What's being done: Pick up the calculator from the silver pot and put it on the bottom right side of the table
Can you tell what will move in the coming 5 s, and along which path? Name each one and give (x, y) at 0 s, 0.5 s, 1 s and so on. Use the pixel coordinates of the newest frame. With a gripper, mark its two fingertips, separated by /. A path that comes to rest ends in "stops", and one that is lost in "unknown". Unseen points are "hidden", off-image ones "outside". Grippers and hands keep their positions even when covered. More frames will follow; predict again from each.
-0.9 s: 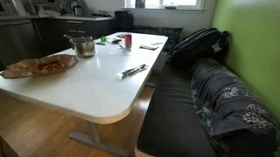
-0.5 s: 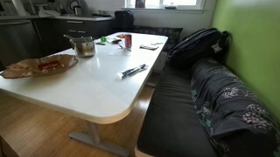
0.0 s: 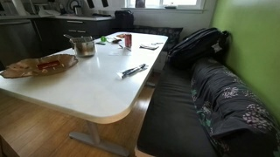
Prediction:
grey calculator: (83, 45) (83, 45) (83, 45) (83, 45) (83, 45) (83, 45) (83, 45) (83, 44) (83, 43) (84, 37) (87, 23)
gripper: (106, 7)/(93, 9) (98, 23)/(85, 21) (103, 29)/(93, 28) (85, 32)/(77, 32) (83, 34)/(75, 33) (85, 34)/(81, 34) (85, 36)/(81, 35) (83, 41)/(80, 41) (82, 40)/(81, 40) (81, 36)/(81, 37) (80, 18)/(79, 19)

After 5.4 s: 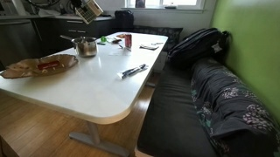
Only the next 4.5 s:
grey calculator: (89, 11) (89, 20) (88, 30) (91, 38) (100, 46) (90, 54) (91, 55) (100, 70) (109, 86) (112, 90)
gripper: (87, 10)/(87, 11) (91, 6)/(92, 8) (86, 32)/(87, 34) (86, 33)/(87, 35) (98, 42)/(98, 44) (87, 50)/(88, 53) (88, 51)/(88, 54) (97, 73)/(98, 75) (106, 82)/(106, 84) (109, 86)/(109, 88)

